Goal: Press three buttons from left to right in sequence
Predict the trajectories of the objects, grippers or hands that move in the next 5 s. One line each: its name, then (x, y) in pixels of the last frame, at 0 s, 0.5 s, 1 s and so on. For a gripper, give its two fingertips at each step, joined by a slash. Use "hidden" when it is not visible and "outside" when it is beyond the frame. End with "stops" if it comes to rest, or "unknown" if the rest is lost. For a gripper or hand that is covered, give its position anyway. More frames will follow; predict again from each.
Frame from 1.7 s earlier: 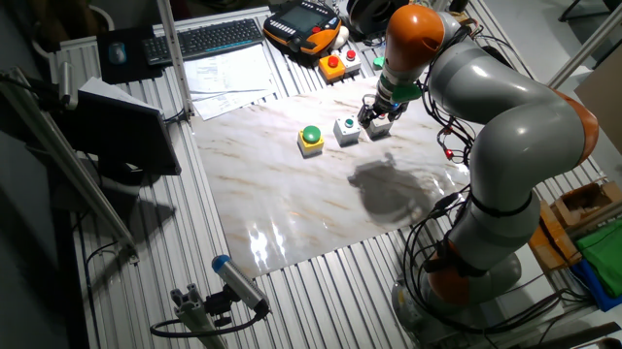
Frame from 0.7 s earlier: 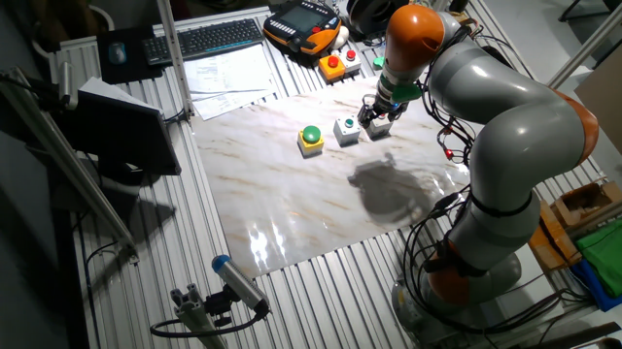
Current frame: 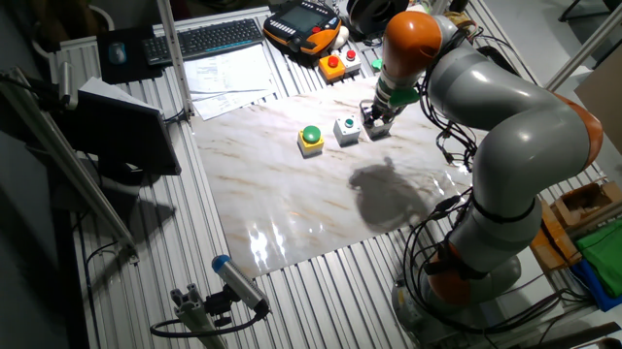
gripper: (368, 126)/(382, 122) (373, 124)/(374, 124) (371, 125)/(371, 125) (370, 126)/(370, 126) (371, 123)/(371, 123) (375, 116)/(375, 116) (380, 113)/(380, 113) stops

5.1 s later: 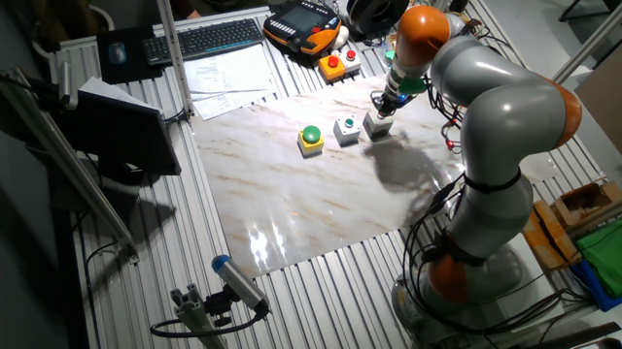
gripper: (384, 114)/(384, 114) (383, 113)/(383, 113) (379, 111)/(384, 110) (373, 112)/(385, 110) (370, 114)/(383, 111) (369, 115)/(382, 112) stops

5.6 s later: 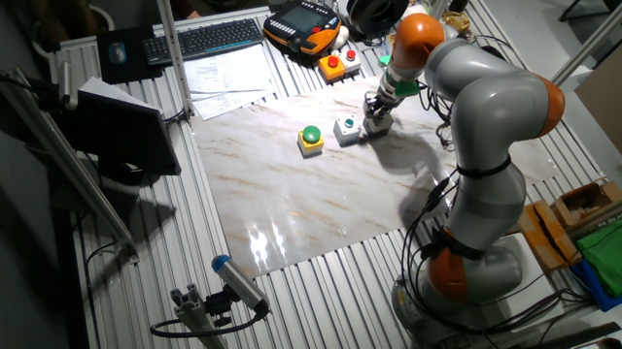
gripper: (368, 116)/(380, 114) (366, 112)/(379, 110) (357, 114)/(369, 112) (349, 118)/(362, 115) (347, 120)/(360, 118) (347, 120)/(360, 118) (346, 120)/(359, 118) (335, 122)/(347, 119) stops

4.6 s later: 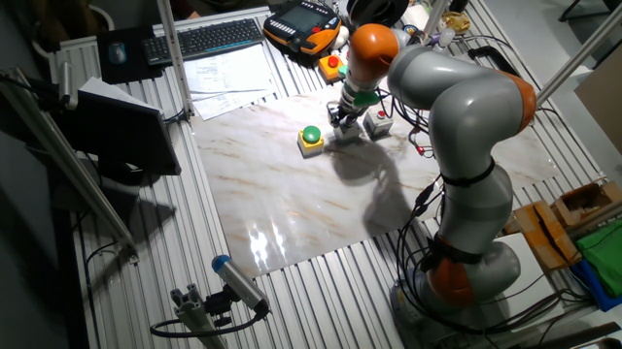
gripper: (335, 125)/(346, 122) (336, 125)/(347, 123) (336, 125)/(347, 123) (336, 125)/(347, 123) (336, 126)/(347, 123) (335, 123)/(346, 121) (330, 120)/(341, 118) (328, 122)/(331, 122) (322, 126)/(322, 126) (316, 129)/(316, 129) (314, 131)/(314, 131)

